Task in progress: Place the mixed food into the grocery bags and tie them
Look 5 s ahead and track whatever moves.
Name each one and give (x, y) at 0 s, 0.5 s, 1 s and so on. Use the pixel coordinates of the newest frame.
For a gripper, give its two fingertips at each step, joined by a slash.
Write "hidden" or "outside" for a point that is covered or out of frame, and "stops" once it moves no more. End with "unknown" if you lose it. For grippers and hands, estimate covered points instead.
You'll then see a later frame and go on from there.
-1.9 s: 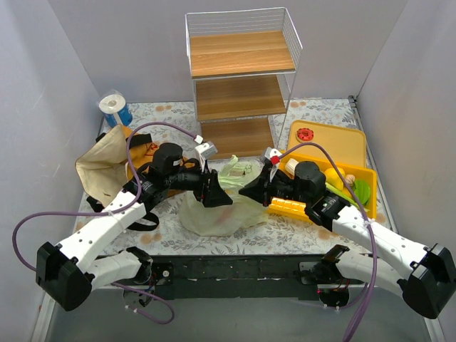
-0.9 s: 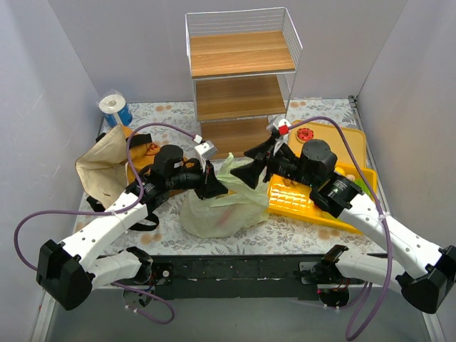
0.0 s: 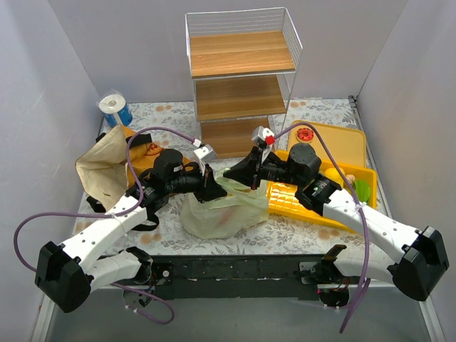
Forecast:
robot's left gripper: (226, 192)/(227, 193) (227, 192)/(228, 193) (225, 198)/(226, 198) (223, 205)/(225, 208) (224, 206)/(226, 208) (224, 203)/(227, 205) (227, 205)/(227, 206) (223, 199)/(224, 199) (220, 189)/(221, 190) stops
robot's right gripper: (223, 172)/(223, 172) (225, 198)/(225, 198) (222, 204)/(222, 204) (225, 209)/(225, 209) (225, 210)/(225, 210) (225, 210)/(225, 210) (224, 212)/(224, 212) (224, 216)/(231, 194) (224, 193)/(232, 173) (221, 197)/(222, 187) (222, 190)/(223, 185)

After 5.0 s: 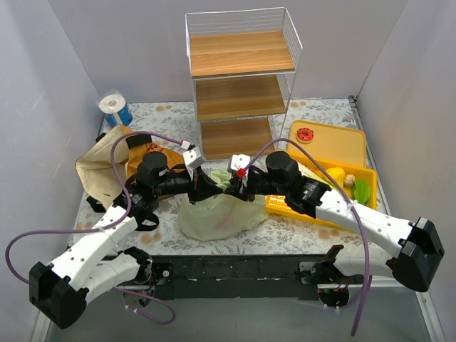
robot's right gripper: (222, 190)/(223, 185) (223, 185)/(223, 185) (224, 186)/(224, 186) (227, 195)/(233, 176) (228, 164)/(230, 158) (225, 193)/(224, 187) (226, 205)/(224, 193) (218, 201)/(218, 190) (220, 191)/(220, 191) (229, 189)/(229, 189) (239, 183)/(239, 183)

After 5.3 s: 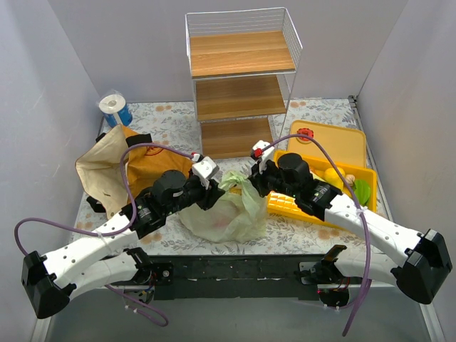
light green plastic bag: (225, 209) (225, 209) (225, 209) (225, 209) (225, 209) (225, 209) (225, 209) (229, 205) (233, 199) (237, 193) (238, 185)
robot's left gripper: (219, 184)/(225, 190) (207, 172)/(222, 185) (212, 188)/(225, 197) (212, 187)/(222, 194) (214, 187)/(222, 192) (213, 189)/(221, 195) (211, 187)/(219, 192) (213, 191)/(216, 193) (213, 187)/(214, 187) (212, 188)/(213, 188) (200, 180)/(201, 181)
robot's right gripper: (246, 179)/(246, 179) (242, 184)/(242, 184) (241, 184)/(241, 184) (240, 183)/(240, 183) (238, 183)/(238, 183) (238, 184)/(238, 184) (237, 185)/(237, 185) (237, 185)/(237, 185) (244, 171)/(244, 171) (281, 159)/(281, 159) (295, 157)/(295, 157)

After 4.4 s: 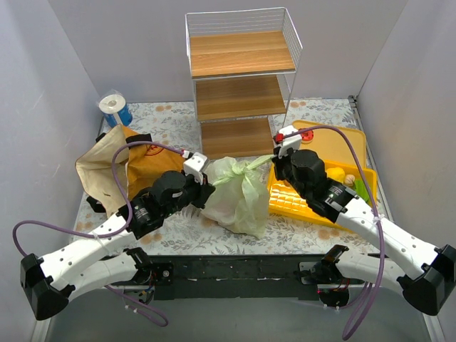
light green plastic bag: (237, 194) (238, 187) stops
robot's left gripper: (213, 186)/(214, 187) (203, 182)/(204, 182) (192, 182)/(193, 183) (188, 184)/(189, 184) (185, 184)/(187, 184) (190, 184)/(204, 189) (190, 175)/(215, 187) (154, 147)/(181, 140) (117, 178)/(145, 164) (129, 189)/(156, 177) (121, 183)/(149, 171)
robot's right gripper: (274, 156)/(274, 156) (293, 158)/(293, 158) (304, 164)/(304, 164) (306, 169)/(306, 169) (307, 169)/(307, 169) (305, 169)/(309, 168) (291, 161)/(311, 159) (264, 165)/(281, 160) (220, 174)/(239, 161) (228, 176)/(248, 163) (227, 173)/(247, 160)

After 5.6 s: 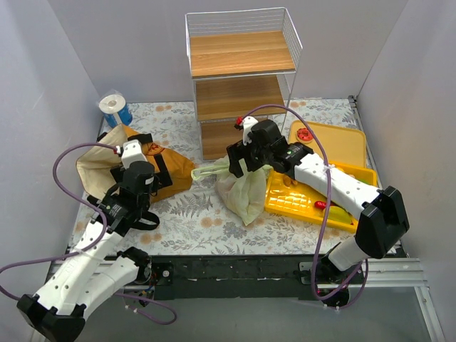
light green plastic bag: (240, 185) (239, 187) (239, 185) (242, 182) (233, 170) (206, 174) (182, 179) (192, 169) (159, 199) (167, 194) (175, 184)
orange canvas tote bag: (132, 172) (135, 170) (142, 167) (149, 178) (160, 192) (160, 196) (158, 197) (160, 196) (163, 197) (170, 193) (178, 189)
robot's left gripper: (135, 178)/(163, 169) (141, 175)/(164, 166) (174, 173)/(178, 172) (189, 174)/(190, 174) (180, 159)/(198, 161) (122, 136)/(151, 133) (122, 176)/(147, 167) (133, 176)/(139, 174) (133, 172)/(135, 171) (132, 169)/(134, 169) (143, 170)/(145, 169)
robot's right gripper: (230, 170)/(248, 158) (231, 175)/(249, 164) (237, 180)/(252, 172) (246, 173)/(246, 173) (245, 160)/(245, 160) (201, 161)/(201, 161) (186, 162)/(186, 162) (202, 150)/(202, 150) (161, 186)/(161, 186) (182, 185)/(182, 185) (184, 181)/(184, 181)

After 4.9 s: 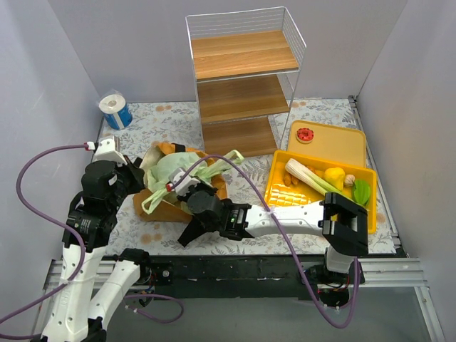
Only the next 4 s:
light green plastic bag: (177, 182) (165, 197) (167, 197) (167, 196) (160, 187) (157, 166) (169, 163) (176, 181) (178, 187)
orange canvas tote bag: (180, 188) (171, 192) (172, 191) (172, 191) (167, 187) (166, 177) (176, 169) (183, 178) (185, 182)
robot's left gripper: (141, 170)/(143, 169) (146, 169)/(148, 169) (144, 167)/(145, 167) (141, 165)/(142, 165) (137, 162)/(138, 162) (125, 134)/(127, 133) (150, 136)/(151, 135) (134, 131)/(163, 128) (133, 129)/(161, 122)
robot's right gripper: (194, 177)/(194, 177) (155, 202)/(155, 202) (166, 211)/(174, 193) (181, 213)/(195, 192) (194, 220)/(194, 220) (170, 183)/(170, 183) (203, 173)/(203, 173) (200, 167)/(217, 154) (258, 143)/(279, 137)

